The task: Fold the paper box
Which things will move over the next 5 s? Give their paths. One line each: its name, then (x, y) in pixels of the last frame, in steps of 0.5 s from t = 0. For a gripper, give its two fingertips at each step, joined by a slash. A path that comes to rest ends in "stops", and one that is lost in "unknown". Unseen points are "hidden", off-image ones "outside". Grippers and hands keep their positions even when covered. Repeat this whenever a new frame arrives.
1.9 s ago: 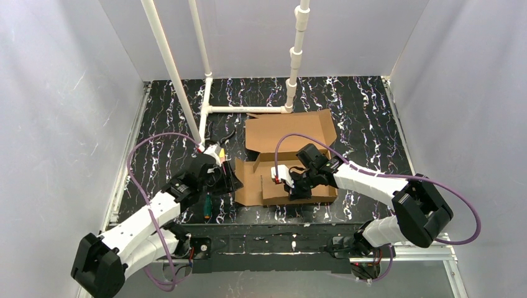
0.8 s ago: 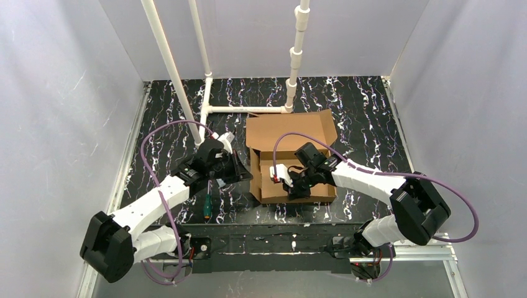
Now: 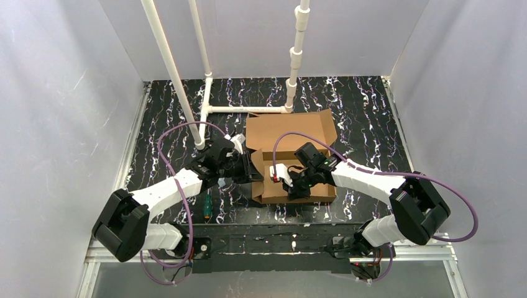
robot's left gripper: (262, 178)/(263, 178) (257, 181)/(259, 180) (258, 181)/(260, 181) (259, 182)/(261, 181) (259, 181)/(261, 181) (259, 181)/(262, 181) (247, 180)/(261, 178) (251, 190)/(267, 186) (262, 187)/(274, 184) (266, 187)/(276, 185) (265, 182)/(273, 181)
robot's right gripper: (289, 199)/(289, 199) (289, 200)/(288, 198) (287, 201)/(286, 190) (275, 178)/(279, 173) (264, 164)/(270, 163) (261, 170)/(262, 170) (269, 174)/(269, 174) (271, 167)/(271, 167) (273, 168)/(274, 168) (278, 166)/(284, 165) (298, 158)/(306, 149)

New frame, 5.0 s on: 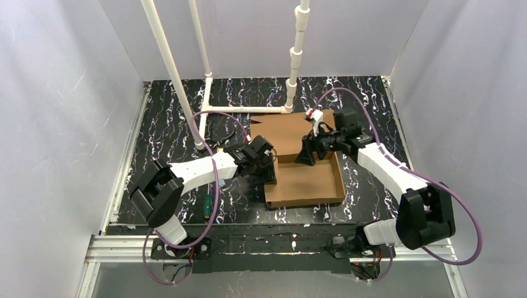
brown cardboard box: (300, 158) (296, 159) (291, 159) (291, 160) (288, 161) (287, 161) (286, 161) (285, 161) (289, 162) (294, 163) (305, 160)
robot's left gripper: (266, 183)/(275, 182) (259, 183)/(266, 183) (255, 179)/(255, 179) (248, 173)/(260, 175) (253, 171)/(253, 171) (241, 168)/(252, 170) (247, 179)/(248, 179) (249, 173)/(254, 174) (238, 159)/(261, 163) (234, 173)/(255, 174) (244, 160)/(262, 158)
robot's right gripper: (294, 160)/(302, 150) (308, 156)/(317, 147) (309, 158)/(318, 149) (310, 157)/(319, 149) (310, 158)/(319, 150) (311, 159)/(320, 150) (311, 159)/(320, 151) (322, 152)/(334, 145) (322, 131)/(335, 132) (326, 134)/(326, 134) (346, 131)/(346, 131)

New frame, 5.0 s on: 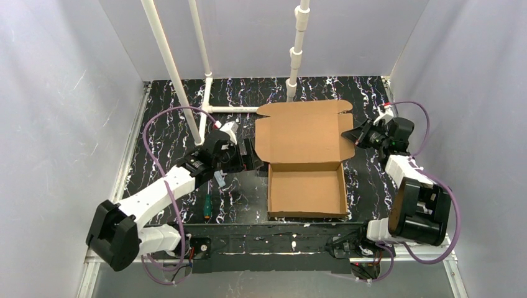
brown cardboard box: (306, 160) (306, 156) (306, 154) (304, 155) (301, 151) (296, 142) (294, 146) (296, 146) (300, 145) stops
robot's left gripper: (243, 164)/(262, 163) (247, 144)/(264, 146) (251, 137)/(265, 141) (259, 140)/(260, 140) (255, 136)/(255, 136) (254, 125)/(254, 125) (251, 132)/(251, 132) (252, 138)/(252, 138) (257, 133)/(257, 133) (260, 129)/(260, 129) (259, 129)/(259, 129)
robot's right gripper: (344, 133)/(344, 133) (347, 127)/(347, 127) (345, 128)/(345, 128) (340, 130)/(340, 130) (337, 125)/(337, 125) (332, 123)/(336, 116) (345, 147)/(353, 132) (329, 175)/(330, 159) (328, 121)/(332, 94) (305, 123)/(304, 98) (319, 103)/(329, 80)

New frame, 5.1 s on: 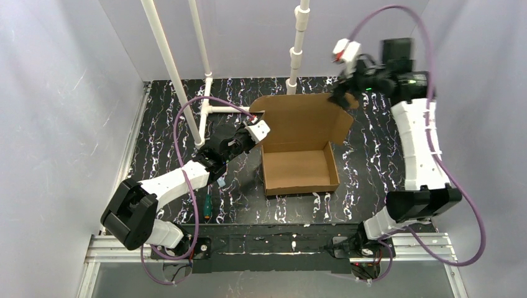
robot's right gripper: (327, 98)/(339, 76) (371, 106)/(380, 103) (330, 130)/(338, 120) (334, 128)/(343, 115) (367, 113)/(376, 105) (341, 122)/(351, 110) (332, 122)/(338, 112) (330, 122)/(336, 111) (331, 122)/(336, 109) (331, 128)/(333, 112) (329, 134)/(329, 122)

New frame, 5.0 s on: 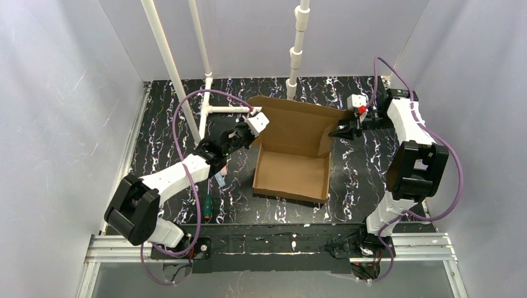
light blue marker: (217, 174) (217, 174) (217, 174) (217, 174) (217, 174) (217, 174) (217, 174) (239, 172) (268, 168) (293, 164) (301, 162)
robot's left gripper: (260, 126)/(260, 126) (265, 128)/(270, 134) (266, 128)/(278, 140) (242, 143)/(256, 151) (209, 179)/(225, 175) (214, 182)/(224, 179) (216, 177)/(219, 176) (237, 171)/(239, 171) (278, 166)/(281, 166) (255, 165)/(266, 166) (216, 167)/(227, 165)
robot's right gripper: (328, 134)/(328, 125) (326, 140)/(325, 131) (326, 143)/(326, 134) (327, 145)/(326, 137) (328, 146)/(327, 137) stops

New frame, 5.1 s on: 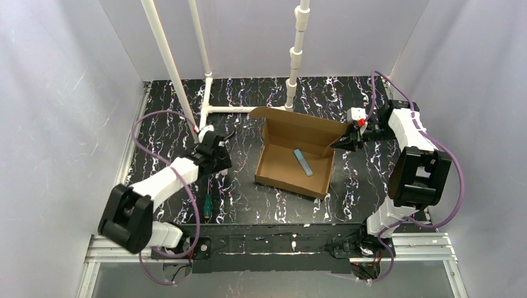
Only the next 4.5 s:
orange and pink marker: hidden hidden (232, 169) (249, 174) (269, 165) (280, 160) (285, 165) (286, 170) stops
robot's left gripper: (217, 166)/(227, 164) (218, 166)/(226, 164) (223, 168)/(227, 168) (252, 178)/(254, 178) (270, 167)/(273, 166) (282, 163)/(284, 161) (275, 163)/(283, 160) (235, 151)/(237, 151) (253, 136)/(254, 136) (265, 143)/(266, 143)

